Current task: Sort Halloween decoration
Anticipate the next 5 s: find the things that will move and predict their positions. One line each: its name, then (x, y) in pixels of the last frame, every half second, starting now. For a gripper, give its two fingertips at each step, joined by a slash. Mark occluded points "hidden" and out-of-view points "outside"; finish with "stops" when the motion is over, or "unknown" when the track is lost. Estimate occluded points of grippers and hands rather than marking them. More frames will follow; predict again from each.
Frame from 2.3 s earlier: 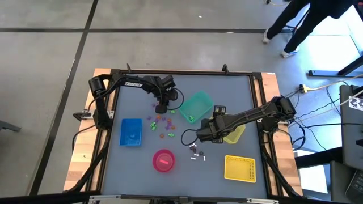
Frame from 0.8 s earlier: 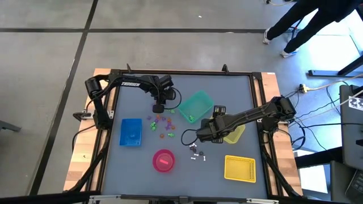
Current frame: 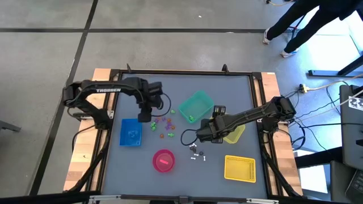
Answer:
robot's left gripper: (150, 115)/(150, 115) (140, 128)/(140, 128) (136, 126)/(136, 127) (141, 125)/(140, 130) (159, 118)/(159, 124) (161, 96)/(163, 101) (160, 102)/(162, 106) (159, 102)/(161, 106) (158, 102)/(160, 107) stops

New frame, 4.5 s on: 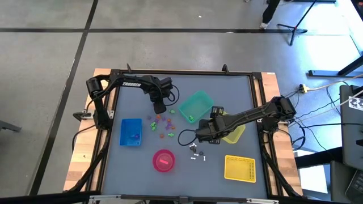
robot's left gripper: (158, 104)/(159, 107) (159, 105)/(159, 107) (162, 115)/(162, 117) (162, 132)/(162, 133) (159, 146)/(159, 148) (163, 154)/(162, 155) (166, 153)/(164, 156) (173, 133)/(171, 137) (164, 110)/(162, 115) (157, 113)/(156, 118) (157, 116)/(156, 121)
robot's right gripper: (212, 126)/(213, 118) (212, 126)/(213, 118) (212, 126)/(213, 118) (212, 126)/(213, 118) (212, 126)/(213, 118) (212, 126)/(213, 118) (212, 126)/(213, 118) (213, 127)/(213, 118) (213, 141)/(212, 132) (202, 151)/(202, 142) (202, 155)/(201, 146)

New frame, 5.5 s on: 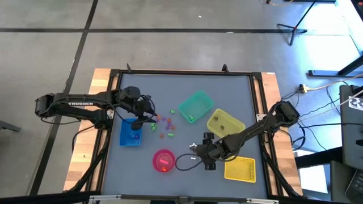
robot's left gripper: (158, 117)/(156, 122) (158, 117)/(157, 122) (158, 117)/(157, 122) (159, 115)/(157, 120) (159, 115)/(157, 120) (159, 115)/(157, 120) (159, 115)/(157, 120) (159, 115)/(157, 120) (159, 114)/(157, 119) (159, 114)/(158, 119) (157, 98)/(158, 103)
robot's right gripper: (201, 156)/(200, 148) (201, 156)/(201, 148) (200, 157)/(200, 149) (200, 157)/(200, 151) (200, 156)/(200, 152) (200, 154)/(200, 150) (206, 142)/(207, 138) (218, 130)/(218, 126) (219, 130)/(220, 126) (218, 127)/(220, 119) (218, 126)/(220, 117)

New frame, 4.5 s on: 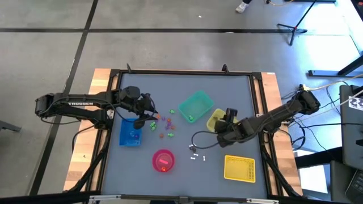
robot's left gripper: (159, 114)/(158, 119) (157, 98)/(158, 103) (162, 98)/(163, 102) (155, 106)/(155, 110) (155, 103)/(155, 108) (154, 105)/(154, 109) (153, 106)/(153, 109) (153, 107)/(153, 108) (153, 107)/(153, 108) (156, 105)/(156, 105) (148, 113)/(148, 113)

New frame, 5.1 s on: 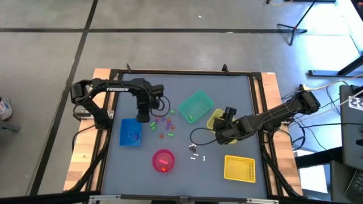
robot's left gripper: (145, 117)/(145, 117) (140, 125)/(140, 125) (140, 124)/(140, 125) (140, 123)/(139, 126) (140, 122)/(140, 126) (138, 121)/(138, 125) (166, 112)/(165, 116) (173, 108)/(173, 112) (172, 108)/(171, 111) stops

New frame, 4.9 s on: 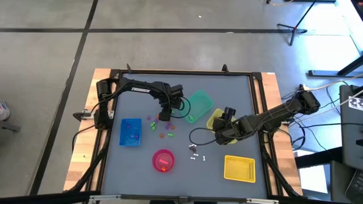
green toy frog: (172, 112) (172, 112) (172, 112) (172, 112) hidden hidden (189, 107) (191, 113) (193, 117) stops
robot's left gripper: (171, 110)/(170, 114) (171, 111)/(170, 113) (171, 111)/(170, 113) (170, 113)/(170, 115) (168, 112)/(168, 114) (175, 110)/(175, 111) (192, 103)/(192, 104) (192, 99)/(192, 103) stops
robot's right gripper: (216, 127)/(218, 118) (216, 127)/(218, 118) (216, 127)/(218, 118) (216, 127)/(218, 118) (216, 127)/(218, 118) (216, 127)/(218, 118) (215, 127)/(217, 119) (215, 127)/(217, 119) (212, 130)/(215, 121) (202, 141)/(204, 132) (202, 156)/(204, 148)

